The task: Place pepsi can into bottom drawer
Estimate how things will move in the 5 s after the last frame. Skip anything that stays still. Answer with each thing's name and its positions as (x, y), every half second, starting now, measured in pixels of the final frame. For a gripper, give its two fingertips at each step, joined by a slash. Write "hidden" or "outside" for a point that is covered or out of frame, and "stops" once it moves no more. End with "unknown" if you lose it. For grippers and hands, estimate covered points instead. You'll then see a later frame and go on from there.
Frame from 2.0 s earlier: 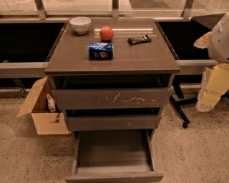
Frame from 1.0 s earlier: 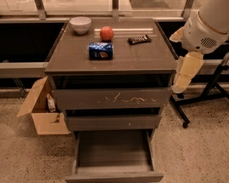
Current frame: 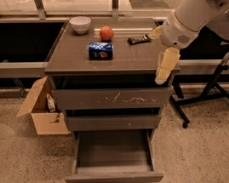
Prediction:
robot gripper: (159, 82)/(150, 36) (146, 80)/(139, 38) (133, 78)/(129, 39) (131, 75)/(127, 37) (123, 69)/(118, 31) (115, 66)/(109, 31) (112, 66)/(106, 32) (109, 66)/(105, 33) (105, 64)/(102, 37) (102, 62)/(101, 41) (101, 57)/(100, 40)

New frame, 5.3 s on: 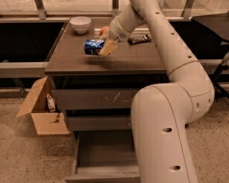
blue pepsi can: (97, 48) (96, 47) (93, 49) (88, 42) (86, 54) (85, 59) (83, 66) (80, 77) (77, 90) (76, 102) (78, 106)
robot gripper: (100, 54)/(99, 39) (100, 54)/(99, 38) (97, 55)/(95, 39) (92, 51)/(91, 34) (90, 63)/(89, 45) (90, 68)/(88, 50) (87, 74)/(86, 57) (84, 86)/(83, 68) (82, 98)/(81, 81) (81, 110)/(80, 93) (82, 114)/(81, 96)

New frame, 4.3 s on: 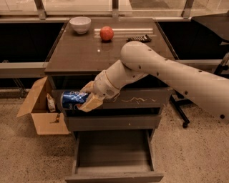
blue pepsi can: (76, 101) (77, 105) (83, 115) (90, 125) (94, 131) (96, 135) (98, 143) (99, 148) (101, 151) (104, 155) (107, 157)
robot gripper: (80, 109)/(80, 92) (81, 113)/(81, 95) (87, 122)/(86, 106) (94, 133)/(93, 117) (98, 139)/(96, 123) (99, 143)/(98, 128) (101, 150)/(100, 136) (102, 154)/(101, 141) (104, 157)/(103, 144) (107, 161)/(106, 148) (109, 163)/(109, 150)

